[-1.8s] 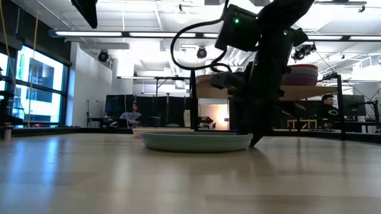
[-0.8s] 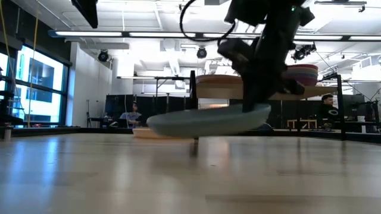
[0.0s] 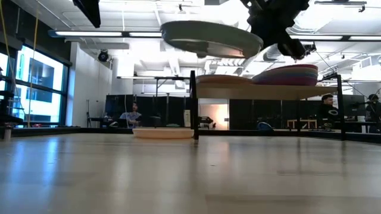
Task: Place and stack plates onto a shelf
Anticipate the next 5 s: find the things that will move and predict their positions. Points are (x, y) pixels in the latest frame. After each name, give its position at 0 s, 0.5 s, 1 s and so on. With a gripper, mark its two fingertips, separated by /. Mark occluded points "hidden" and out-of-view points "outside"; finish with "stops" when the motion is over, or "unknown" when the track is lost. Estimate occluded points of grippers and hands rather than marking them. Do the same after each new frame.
pale green plate: (212, 39) (217, 43) (223, 47) (226, 55) (224, 68) (224, 76) (224, 77) stops
robot's left gripper: (99, 28)/(99, 26) (101, 27)/(102, 25) (106, 26)/(108, 23) (106, 28)/(108, 25) (106, 30)/(109, 28) (106, 32)/(109, 30) (105, 32)/(109, 30) (105, 32)/(109, 30) (107, 32)/(111, 30) (126, 51)/(128, 51) (140, 69)/(139, 69)
robot's right gripper: (245, 58)/(245, 58) (245, 53)/(245, 53) (250, 52)/(250, 52) (247, 59)/(247, 59) (242, 69)/(242, 69) (242, 78)/(242, 78) (243, 79)/(243, 79) (243, 79)/(243, 79) (239, 75)/(242, 78) (238, 54)/(240, 56) (244, 46)/(246, 48)

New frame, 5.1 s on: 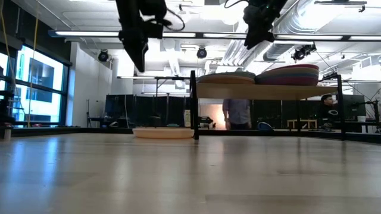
peach plate: (164, 133) (164, 133) (164, 133) (164, 133) (164, 133) (157, 132) (151, 132) (145, 109) (140, 76) (141, 51) (154, 38)
robot's left gripper: (142, 72)/(141, 71) (138, 101)/(141, 102) (136, 116)/(139, 116) (138, 125)/(141, 125) (136, 131)/(140, 132) (138, 133)/(140, 133) (135, 132)/(135, 132) (128, 108)/(128, 108) (122, 73)/(122, 73) (119, 51)/(119, 51) (134, 43)/(134, 43)

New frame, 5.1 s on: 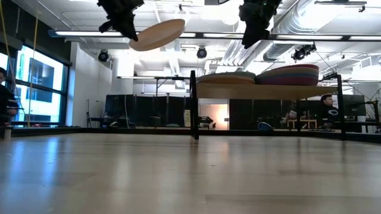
peach plate: (157, 35) (178, 38) (187, 49) (189, 49) (190, 49) (190, 51) (191, 50) (190, 48) (205, 45) (219, 43) (229, 46)
robot's left gripper: (137, 41)/(137, 41) (159, 40)/(159, 40) (165, 53)/(165, 53) (167, 51)/(167, 51) (169, 51)/(169, 51) (169, 50)/(169, 50) (170, 49)/(170, 49) (172, 48)/(174, 47) (167, 37)/(170, 35) (164, 35)/(167, 33) (164, 35)/(167, 33)
robot's right gripper: (243, 45)/(245, 48) (222, 32)/(225, 37) (215, 28)/(218, 30) (208, 21)/(211, 23) (206, 34)/(210, 35) (207, 41)/(209, 41) (210, 42)/(210, 42) (212, 42)/(212, 42) (224, 40)/(224, 40) (240, 41)/(240, 41) (245, 49)/(245, 49)

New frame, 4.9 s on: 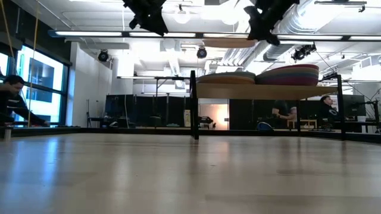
peach plate: (229, 43) (228, 57) (227, 68) (226, 75) stops
robot's left gripper: (164, 35)/(167, 33) (164, 35)/(167, 33) (164, 35)/(167, 33) (163, 35)/(167, 33) (163, 35)/(167, 33) (163, 36)/(167, 33) (163, 36)/(166, 34) (163, 36)/(166, 34) (163, 36)/(166, 34) (162, 37)/(166, 35) (156, 34)/(160, 31)
robot's right gripper: (245, 45)/(245, 45) (242, 61)/(242, 61) (238, 72)/(238, 72) (237, 76)/(237, 76) (235, 77)/(237, 79) (235, 76)/(239, 80) (237, 70)/(241, 74) (237, 75)/(240, 76) (239, 79)/(241, 80) (240, 79)/(242, 80) (238, 55)/(239, 57)

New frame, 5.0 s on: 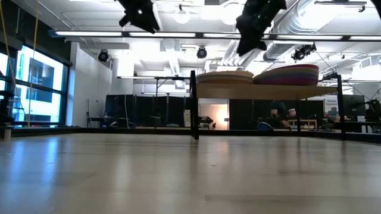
robot's left gripper: (156, 34)/(160, 31) (130, 25)/(132, 22) (102, 32)/(102, 28) (99, 56)/(99, 53) (103, 69)/(104, 67) (103, 70)/(104, 68) (103, 70)/(104, 68) (103, 70)/(104, 68) (103, 70)/(104, 68) (103, 70)/(104, 68) (103, 67)/(103, 64)
robot's right gripper: (238, 55)/(239, 57) (227, 27)/(228, 30) (222, 25)/(223, 28) (224, 14)/(225, 17) (221, 7)/(222, 11) (227, 19)/(227, 23) (270, 36)/(270, 40) (284, 46)/(283, 50) (290, 55)/(288, 59) (291, 66)/(289, 69) (297, 60)/(294, 64)

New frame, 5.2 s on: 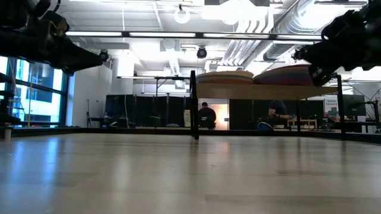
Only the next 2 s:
robot's right gripper: (306, 53)/(302, 57) (313, 45)/(308, 50) stops

